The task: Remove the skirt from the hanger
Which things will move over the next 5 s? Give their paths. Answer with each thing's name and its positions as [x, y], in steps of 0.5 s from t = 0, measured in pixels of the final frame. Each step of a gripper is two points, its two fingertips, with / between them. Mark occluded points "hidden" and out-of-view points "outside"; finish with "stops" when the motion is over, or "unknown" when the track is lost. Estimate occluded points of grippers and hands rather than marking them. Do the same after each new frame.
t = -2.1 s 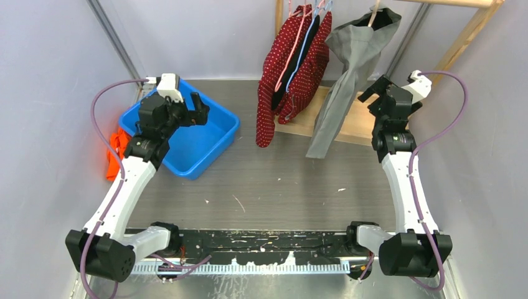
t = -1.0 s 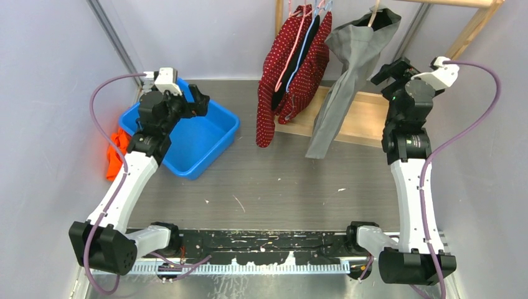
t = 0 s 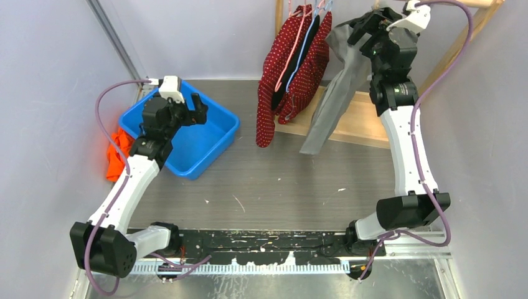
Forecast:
grey pleated skirt: [351, 70] [349, 72] [361, 74] [356, 73] [348, 74] [342, 78] [339, 78] [340, 74] [353, 72] [370, 70] [385, 75]
wooden hanger: [372, 23] [375, 25] [382, 26] hidden hidden [374, 26] [372, 26] [373, 25] [380, 25] [390, 26] [393, 27]
robot's left gripper: [182, 105]/[206, 106] [182, 107]/[206, 108] [183, 108]/[207, 110] [184, 110]/[208, 112] [185, 111]/[208, 112] [186, 113]/[209, 114] [186, 113]/[209, 114] [186, 113]/[209, 114] [187, 114]/[210, 115] [189, 117]/[211, 118] [189, 117]/[212, 119]
robot's right gripper: [357, 26]/[382, 38] [361, 26]/[386, 39] [380, 30]/[406, 45] [386, 11]/[414, 27] [373, 13]/[399, 27] [362, 23]/[388, 36] [354, 20]/[378, 33] [361, 13]/[386, 28] [364, 23]/[388, 37] [380, 31]/[390, 38] [377, 27]/[388, 33]

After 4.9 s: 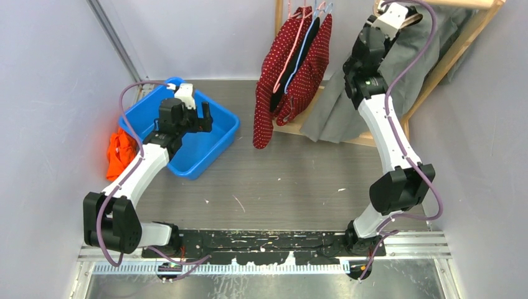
grey pleated skirt: [386, 76] [375, 70] [356, 119] [342, 168] [332, 181] [324, 180] [321, 174] [316, 169] [287, 148] [240, 134] [236, 131]
wooden hanger: [394, 26] [386, 33] [360, 73] [334, 115] [317, 130] [306, 128] [305, 124] [302, 122] [283, 119] [202, 132] [201, 131]
red polka-dot skirt: [304, 74] [305, 74] [306, 73] [306, 71] [308, 68] [310, 66] [310, 65] [312, 66] [311, 66] [311, 77] [307, 73]
robot's left gripper: [189, 118]/[212, 119] [189, 117]/[212, 119] [191, 118]/[213, 119] [201, 109]/[221, 111] [220, 82]/[229, 89] [222, 100]/[223, 122] [266, 119]/[274, 131] [270, 116]/[270, 116] [239, 79]/[239, 79] [215, 74]/[216, 74] [212, 69]/[213, 69]
robot's right gripper: [377, 31]/[388, 37] [364, 36]/[376, 41] [337, 88]/[347, 92] [320, 125]/[328, 124] [310, 159]/[311, 155] [298, 143]/[300, 141] [296, 139]/[298, 137] [295, 140]/[296, 138] [291, 140]/[293, 139] [302, 157]/[302, 157] [253, 159]/[259, 153]

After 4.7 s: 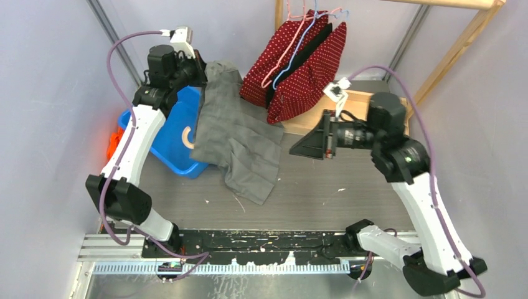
grey pleated skirt: [236, 132] [236, 130] [235, 129] [234, 128] [235, 129] [238, 128] [243, 137] [244, 144] [252, 150] [265, 146] [266, 157]
wooden hanger: [200, 131] [201, 132] [201, 132] [200, 132] [200, 132] [204, 128] [223, 117] [237, 109] [237, 107] [245, 97] [243, 98]
robot's left gripper: [214, 71]/[214, 71] [213, 70]/[213, 70] [211, 72]/[211, 72] [211, 72]/[212, 72] [214, 73]/[214, 73] [212, 74]/[212, 74] [213, 69]/[213, 69] [223, 62]/[223, 62] [222, 87]/[223, 87] [219, 91]/[220, 91] [224, 95]/[224, 96]
robot's right gripper: [289, 150]/[290, 147] [229, 167]/[238, 157] [211, 150]/[222, 137] [190, 165]/[200, 150] [183, 162]/[192, 147] [191, 142]/[193, 140] [224, 125]/[227, 123] [241, 134]/[243, 132] [243, 115]/[245, 114] [253, 71]/[256, 70] [246, 72]/[249, 71]

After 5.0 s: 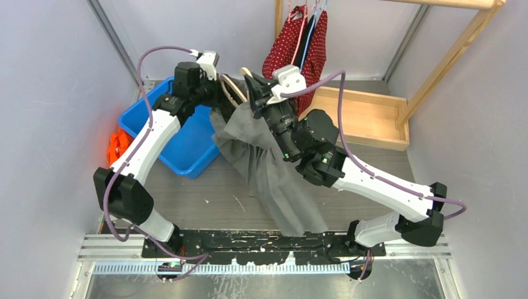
grey pleated skirt: [266, 158] [266, 149] [265, 170] [259, 161] [223, 94] [181, 93] [169, 101] [181, 122] [178, 127] [181, 128] [183, 129]
wooden hanger: [243, 98] [246, 66] [244, 47] [276, 65] [316, 88] [336, 100] [337, 105] [341, 107] [348, 103] [354, 101] [382, 113]
red polka-dot skirt: [310, 70] [312, 70] [312, 68] [306, 71] [306, 73] [318, 75] [323, 78] [330, 70] [329, 63] [335, 64] [319, 72]
blue wire hanger: [310, 47] [311, 47] [312, 46] [311, 45] [310, 47] [322, 44] [327, 43] [335, 40] [339, 35] [342, 35] [327, 43]
robot's left gripper: [224, 96]/[224, 96] [232, 100]/[232, 100] [257, 106]/[257, 106] [244, 100]/[245, 100] [194, 19]/[194, 19] [118, 18]/[119, 18] [114, 24]/[115, 24] [162, 91]/[162, 91] [200, 105]/[201, 105] [203, 123]/[209, 121] [183, 114]/[206, 108]
robot's right gripper: [247, 73]/[250, 72] [263, 59]/[266, 58] [239, 36]/[242, 35] [276, 22]/[280, 21] [347, 49]/[350, 49] [366, 67]/[369, 68] [363, 71]/[366, 72] [364, 69]/[367, 69] [381, 40]/[384, 41] [393, 28]/[396, 29] [427, 40]/[430, 41]

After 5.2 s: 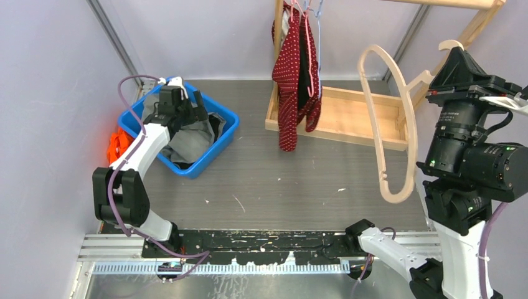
wooden hanger: [396, 120] [362, 90] [357, 64] [372, 45] [375, 37] [382, 42] [388, 47] [397, 48] stops
robot's right gripper: [451, 44]/[454, 45] [393, 17]/[396, 18] outside outside outside outside [417, 2]/[427, 6] outside/[457, 2] outside [312, 34]/[323, 36] [318, 25]/[331, 27]

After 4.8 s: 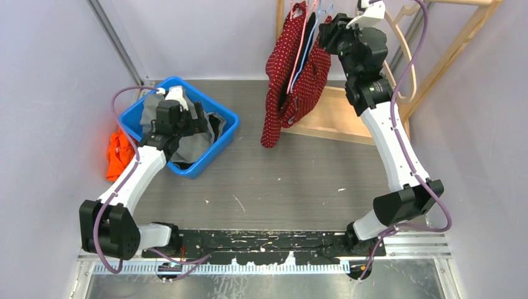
red polka-dot skirt: [308, 76] [310, 76] [313, 76] [314, 75] [320, 73] [326, 101] [337, 113] [309, 122] stops
blue wire hanger: [307, 46] [312, 48] [316, 50] [320, 51] [327, 49] [341, 67] [364, 78] [330, 73] stops
robot's left gripper: [182, 124]/[206, 121] [182, 124]/[206, 121] [182, 124]/[205, 121] [181, 124]/[205, 121] [181, 125]/[204, 122] [187, 123]/[211, 121] [226, 116]/[247, 122] [244, 79]/[259, 91] [253, 75]/[266, 86] [255, 76]/[266, 85] [263, 85]/[263, 85]
robot's right gripper: [321, 26]/[333, 27] [315, 20]/[329, 22] [313, 12]/[328, 14] [328, 11]/[328, 11] outside [342, 38]/[343, 38] [360, 49]/[361, 49] [324, 53]/[324, 53] [323, 47]/[324, 47] stops

